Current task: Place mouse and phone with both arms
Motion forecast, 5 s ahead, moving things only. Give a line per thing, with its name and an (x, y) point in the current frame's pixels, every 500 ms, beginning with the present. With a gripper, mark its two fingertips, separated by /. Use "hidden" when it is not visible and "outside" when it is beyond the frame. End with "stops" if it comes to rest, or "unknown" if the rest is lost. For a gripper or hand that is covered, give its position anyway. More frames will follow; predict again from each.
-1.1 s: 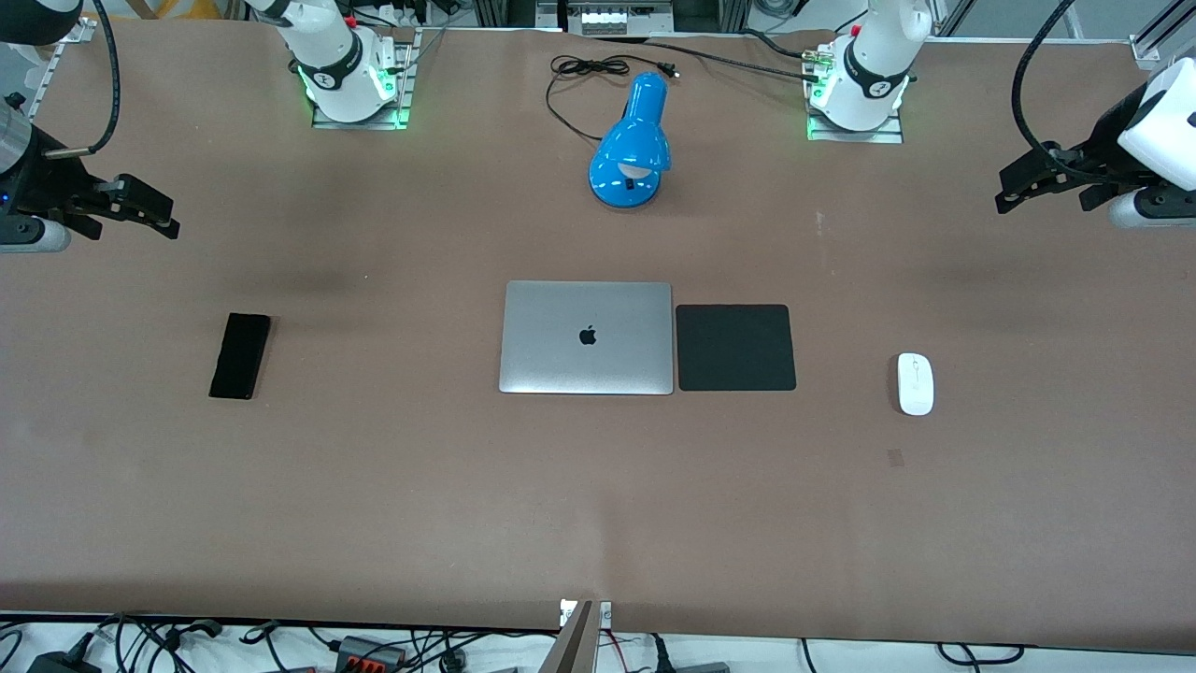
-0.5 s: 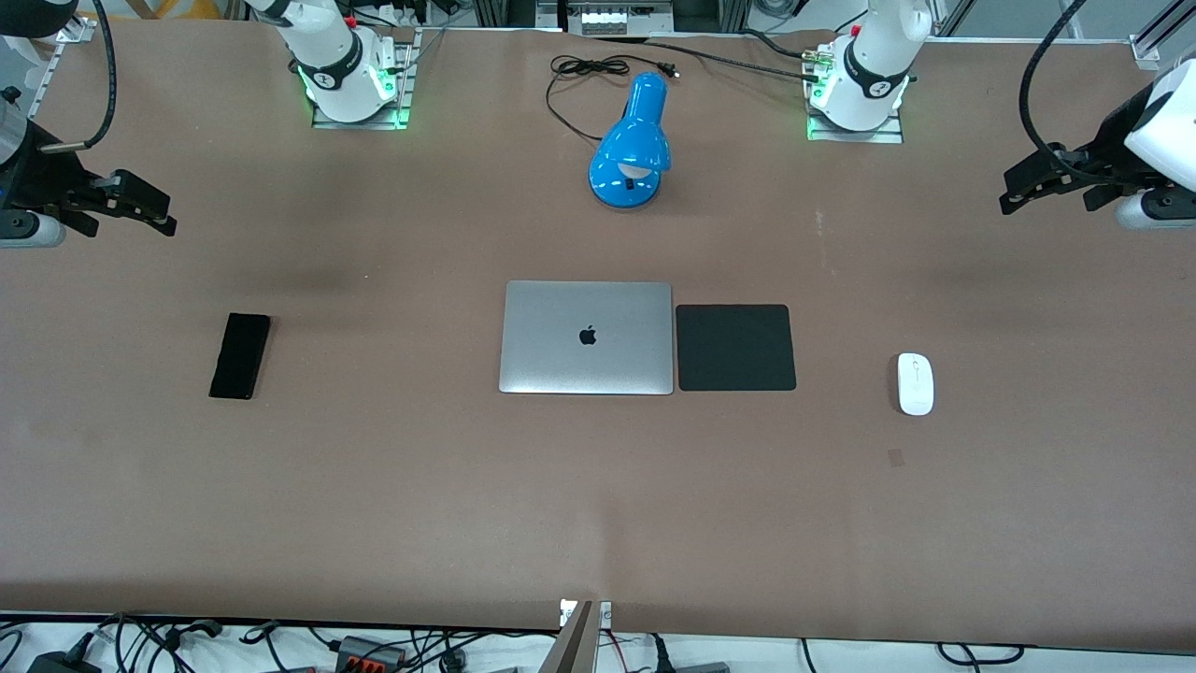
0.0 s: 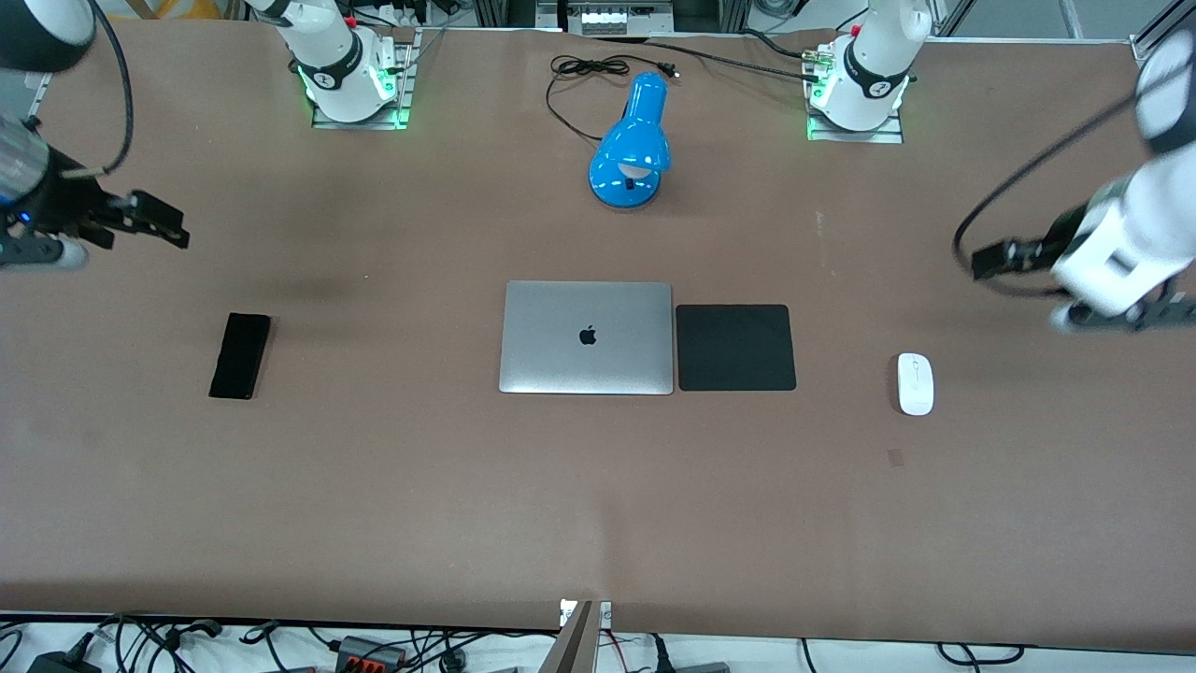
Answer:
black phone: (239, 355) (239, 355) (239, 355) (239, 355) (239, 355) (239, 355) (239, 355) (241, 355) (250, 355) (287, 354) (392, 349)
white computer mouse: (914, 383) (914, 383) (914, 383) (914, 383) (914, 383) (914, 383) (914, 383) (896, 383) (846, 374) (783, 356) (743, 341)
robot's left gripper: (977, 273)/(1048, 269) (932, 360)/(995, 357) (886, 381)/(940, 383) (887, 378)/(936, 380) (888, 378)/(937, 380) (890, 382)/(938, 386) (897, 384)/(929, 387) (883, 388)/(915, 393) (828, 373)/(859, 380) (761, 354)/(793, 359) (730, 340)/(761, 345)
robot's right gripper: (114, 243)/(183, 242) (155, 321)/(212, 325) (185, 350)/(234, 356) (196, 348)/(243, 354) (206, 352)/(252, 357) (215, 355)/(260, 359) (219, 354)/(264, 358) (220, 355)/(262, 358) (224, 354)/(261, 356) (259, 361)/(301, 358) (380, 349)/(420, 348)

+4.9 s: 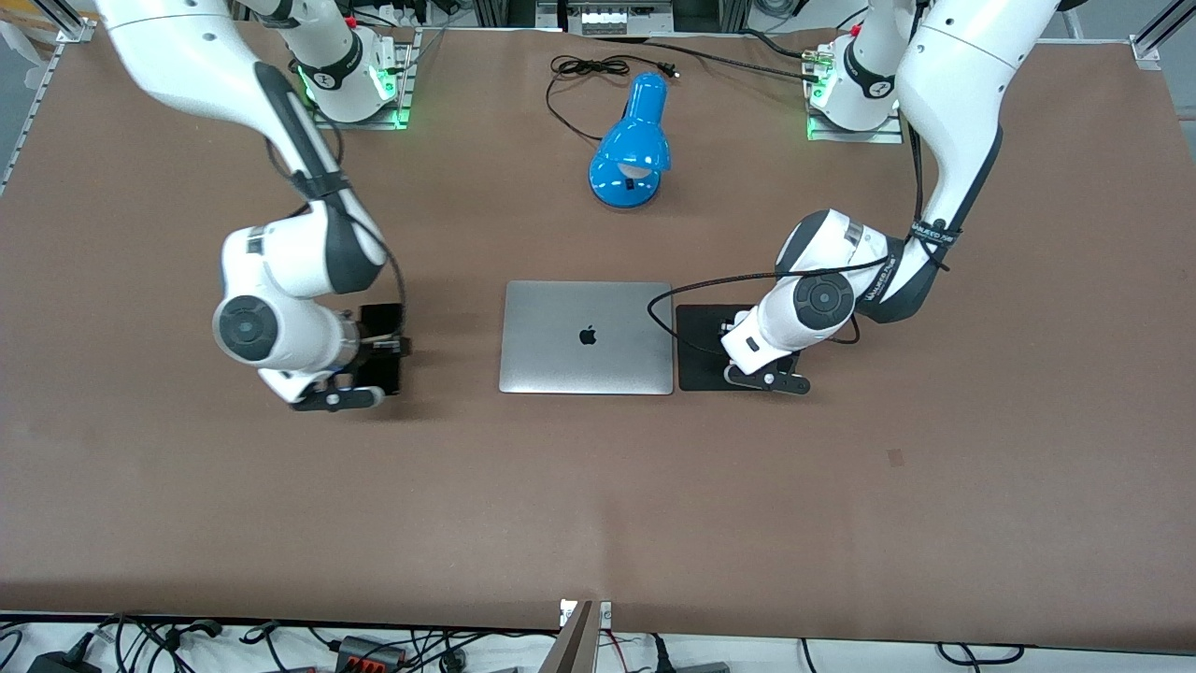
black phone: (379, 350) (437, 348) (451, 346) stops
robot's left gripper: (731, 341)/(762, 346) (728, 339)/(759, 344) (727, 339)/(759, 345) (731, 342)/(779, 349) (839, 345)/(896, 342) (1002, 285)/(1072, 271) (977, 240)/(1051, 235) (996, 246)/(1070, 239) stops
robot's right gripper: (360, 352)/(400, 350) (416, 349)/(455, 349) (434, 347)/(471, 347) (430, 350)/(477, 349) (372, 354)/(428, 356) (239, 360)/(302, 368) (84, 342)/(153, 345) (56, 306)/(133, 308) (84, 266)/(157, 267) stops

